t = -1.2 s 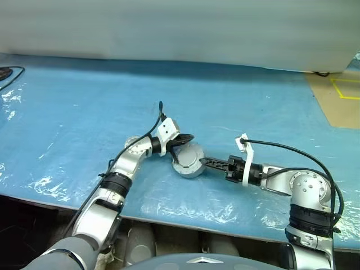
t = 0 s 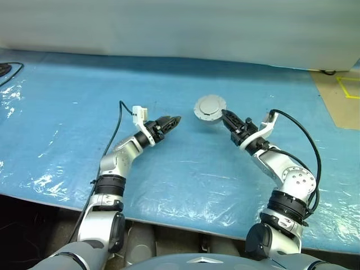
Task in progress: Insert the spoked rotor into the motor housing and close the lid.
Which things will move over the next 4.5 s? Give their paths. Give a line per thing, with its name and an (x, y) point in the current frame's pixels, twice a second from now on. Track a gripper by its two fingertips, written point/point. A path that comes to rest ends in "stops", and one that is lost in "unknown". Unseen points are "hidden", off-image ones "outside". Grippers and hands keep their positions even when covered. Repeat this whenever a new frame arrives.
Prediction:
round grey motor housing: (210, 109) (203, 107) (197, 109) (195, 109) (189, 102) (156, 97) (118, 102) (111, 108) (110, 109) (108, 110)
left gripper: (181, 117)/(170, 117) (191, 113)/(183, 117) (195, 108)/(190, 115) (195, 104)/(190, 112) (187, 95)/(183, 104) (152, 88)/(151, 98) (114, 94)/(115, 103) (106, 98)/(109, 108) (99, 87)/(105, 103) (138, 84)/(128, 86)
right gripper: (222, 110)/(222, 115) (216, 108)/(216, 115) (210, 110)/(211, 117) (207, 110)/(208, 117) (208, 99)/(209, 108) (208, 90)/(209, 100) (204, 91)/(205, 101) (200, 95)/(202, 102) (197, 102)/(199, 106) (200, 109)/(209, 109)

